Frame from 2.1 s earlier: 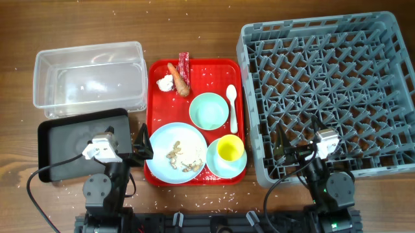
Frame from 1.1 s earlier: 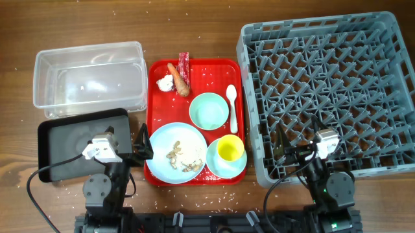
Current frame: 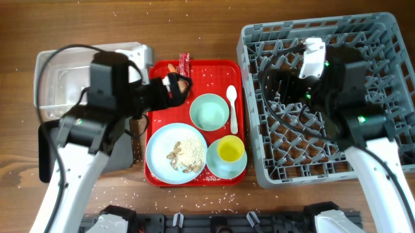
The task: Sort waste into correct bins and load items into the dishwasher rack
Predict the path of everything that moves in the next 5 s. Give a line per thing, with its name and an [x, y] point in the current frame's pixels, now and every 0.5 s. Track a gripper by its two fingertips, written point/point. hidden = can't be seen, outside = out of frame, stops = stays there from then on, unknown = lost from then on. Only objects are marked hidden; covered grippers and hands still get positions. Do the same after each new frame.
yellow cup: [230, 149] [230, 148] [221, 118] [212, 94] [218, 99] [233, 85] [248, 72] [269, 99] [280, 140] [274, 142] [274, 142]
green bowl: [209, 111] [209, 111] [209, 111] [209, 111] [209, 111] [209, 111] [209, 111] [209, 111] [209, 111] [209, 111] [228, 85]
robot's left gripper: [163, 85]/[192, 81] [218, 149]/[228, 152] [206, 108]/[206, 108] [200, 88]/[200, 88] [200, 86]/[200, 86] [201, 75]/[201, 75] [202, 76]/[210, 76] [170, 74]/[188, 62] [166, 79]/[186, 66] [142, 88]/[168, 72] [118, 97]/[148, 79]
robot's right gripper: [261, 76]/[292, 74] [286, 79]/[315, 89] [282, 80]/[309, 88] [243, 107]/[236, 76] [224, 112]/[218, 86] [229, 106]/[225, 79] [226, 105]/[222, 85] [286, 124]/[305, 130] [269, 140]/[302, 143] [216, 109]/[233, 103] [228, 110]/[228, 110]

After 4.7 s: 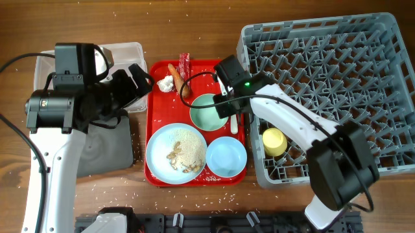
green bowl: [209, 111] [237, 73] [286, 56] [329, 59] [314, 78] [310, 81] stops
light blue bowl: [226, 157] [226, 157] [226, 157] [226, 157] [226, 157] [226, 156] [226, 151] [230, 128] hidden [403, 70] [359, 73]
light blue plate: [176, 153] [176, 153] [176, 153] [176, 153] [176, 153] [176, 153] [176, 153] [172, 152] [165, 149] stops
rice and peanut scraps: [185, 153] [185, 153] [185, 153] [185, 153] [185, 153] [185, 153] [185, 153] [182, 152] [176, 151] stops
robot's right gripper: [220, 109]/[232, 106] [231, 104]/[231, 104] [389, 57]/[390, 57] [319, 66]/[340, 64] [257, 90]/[275, 85] [225, 153]/[235, 144] [225, 135]/[239, 124] [232, 137]/[232, 137] [361, 59]/[361, 59] [411, 86]/[411, 86] [355, 74]/[371, 75]

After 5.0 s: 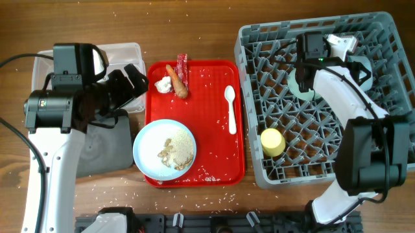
light blue bowl: [359, 73] [349, 78] stops
white plastic spoon: [231, 109] [231, 109] [238, 102] [245, 95] [252, 89] stops
robot's left gripper: [116, 98]/[146, 79] [116, 98]/[146, 79] [116, 98]/[146, 79] [116, 98]/[146, 79] [116, 98]/[146, 79] [116, 98]/[146, 79] [116, 98]/[146, 79] [117, 98]/[147, 79] [177, 91]/[194, 85] [171, 93]/[182, 88] [163, 81]/[168, 79]
robot's right gripper: [355, 74]/[371, 75] [221, 104]/[237, 94] [225, 111]/[226, 110] [262, 71]/[263, 71] [250, 80]/[286, 73] [302, 110]/[346, 103] [284, 121]/[317, 118] stops

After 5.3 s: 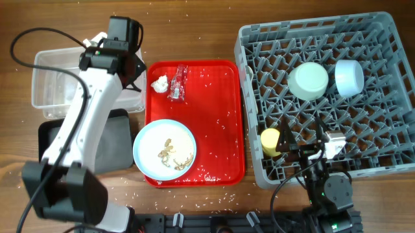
red wrapper: [178, 83] [178, 83] hidden hidden hidden [120, 83] [118, 81] stops
crumpled white tissue: [160, 84] [160, 84] hidden hidden hidden [160, 85] [165, 88] [167, 87] hidden [126, 79] [126, 79]
robot's left gripper: [120, 73]/[125, 69] [97, 128]/[101, 124] [111, 107]/[134, 81] [177, 84]/[195, 86] [154, 70]/[154, 70] [140, 63]/[163, 58] [159, 80]/[173, 81] [154, 59]/[154, 59] [139, 88]/[161, 85] [195, 149]/[203, 151] [196, 152]/[196, 152]

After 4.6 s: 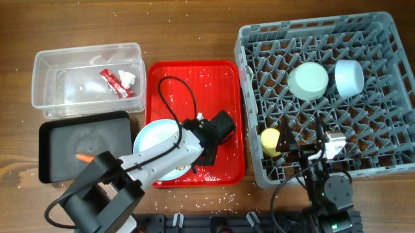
light blue plate: [165, 149] [165, 141] [148, 140] [124, 136] [103, 126] [95, 113] [145, 75] [239, 46] [255, 59] [246, 62] [246, 62]
rice and peanut scraps: [176, 151] [175, 143] [151, 143] [128, 145] [114, 144] [106, 144] stops
robot's left gripper: [196, 154]/[201, 155] [193, 152]/[193, 152] [181, 145]/[181, 145] [144, 122]/[145, 122] [121, 118]/[121, 118] [88, 114]/[88, 114] [133, 91]/[134, 91] [253, 38]/[253, 38] [254, 39]/[257, 34] [234, 54]/[251, 42] [183, 69]/[209, 59]

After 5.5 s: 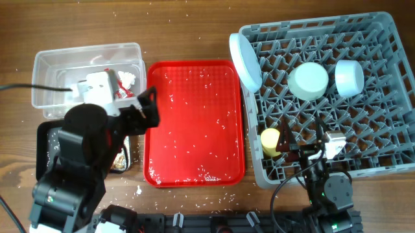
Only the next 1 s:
robot's left gripper: [112, 91]/[152, 86] [107, 122]/[140, 121] [117, 124]/[148, 124]

